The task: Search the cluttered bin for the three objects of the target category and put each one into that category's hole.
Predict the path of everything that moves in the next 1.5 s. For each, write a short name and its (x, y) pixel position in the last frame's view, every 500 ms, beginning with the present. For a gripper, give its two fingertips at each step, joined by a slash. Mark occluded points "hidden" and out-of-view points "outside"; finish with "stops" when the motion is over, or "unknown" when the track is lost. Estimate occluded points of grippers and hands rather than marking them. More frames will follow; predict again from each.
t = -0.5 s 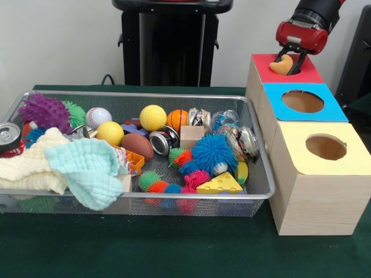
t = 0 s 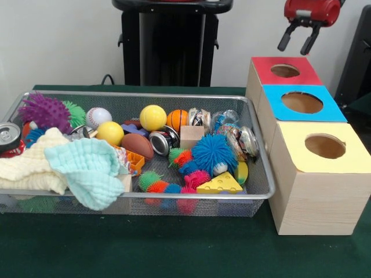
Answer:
gripper: (298, 48)/(281, 46) (298, 38)/(281, 36) (295, 39)/(278, 37) (292, 33)/(273, 32)

